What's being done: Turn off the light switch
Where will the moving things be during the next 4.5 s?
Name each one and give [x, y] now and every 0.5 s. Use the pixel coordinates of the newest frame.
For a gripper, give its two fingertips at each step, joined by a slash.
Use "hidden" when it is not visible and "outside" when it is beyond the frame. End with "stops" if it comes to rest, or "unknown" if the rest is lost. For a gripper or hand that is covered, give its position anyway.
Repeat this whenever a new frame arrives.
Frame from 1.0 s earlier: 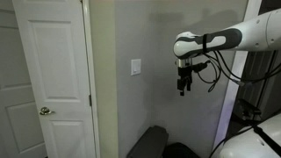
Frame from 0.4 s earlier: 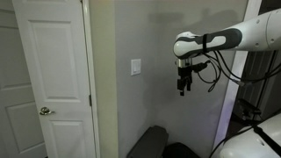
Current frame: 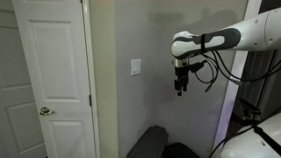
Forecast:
black robot gripper: [180, 95]/[185, 91] [159, 91]/[161, 89] [149, 86]/[150, 85] [145, 81]/[146, 80] [140, 77]/[141, 76] [136, 72]/[136, 72] [135, 72]/[136, 71] [140, 76]/[141, 75] [151, 83]/[152, 82] [159, 88]/[160, 87]

